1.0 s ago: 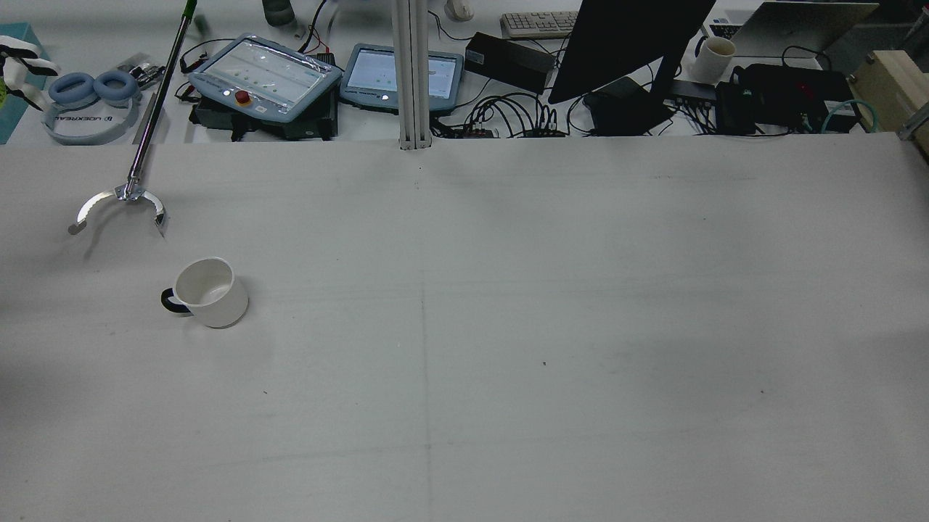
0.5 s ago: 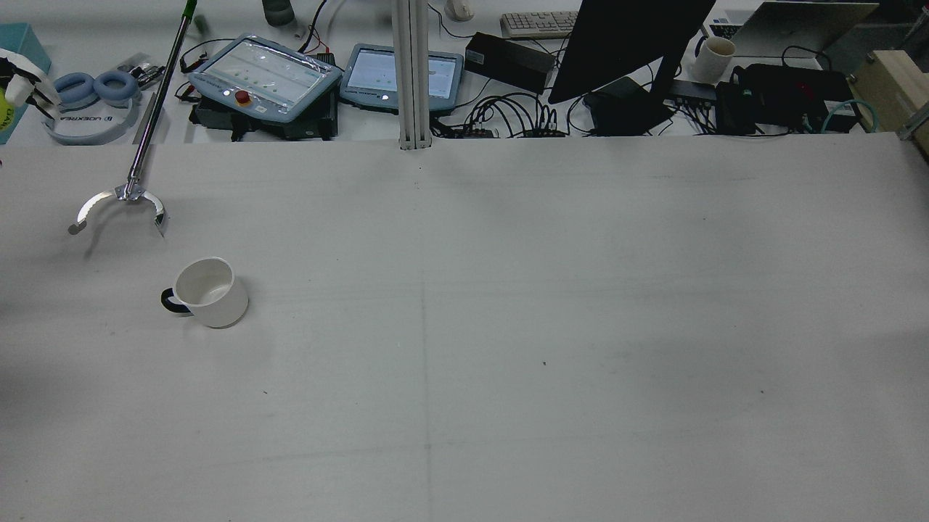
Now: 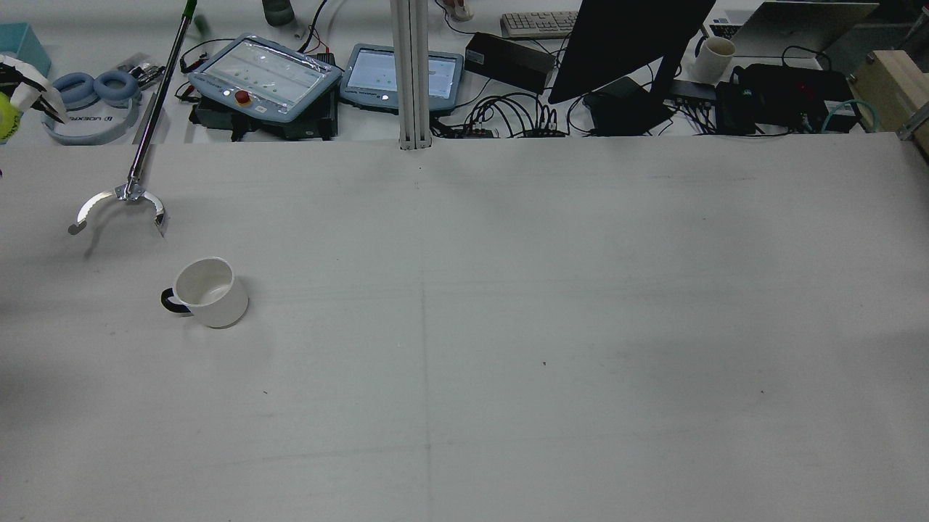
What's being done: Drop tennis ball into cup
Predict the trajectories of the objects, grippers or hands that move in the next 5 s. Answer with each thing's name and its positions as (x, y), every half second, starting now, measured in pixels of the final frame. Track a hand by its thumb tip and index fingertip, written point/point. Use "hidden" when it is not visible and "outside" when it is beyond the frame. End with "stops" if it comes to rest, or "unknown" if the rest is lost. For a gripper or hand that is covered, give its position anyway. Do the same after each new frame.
yellow tennis ball: (0, 115) (1, 115) (1, 115) (1, 115) hidden hidden hidden hidden (64, 128) (129, 165) (168, 223)
five-fingered robot hand: (1, 174)/(62, 122) (4, 175)/(66, 121) (3, 175)/(65, 120) (3, 175)/(64, 120) outside outside outside outside (90, 174)/(132, 135) (148, 213)/(197, 174) (165, 238)/(214, 200)
human hand: (443, 7)/(464, 17) outside (431, 35)/(440, 43) stops

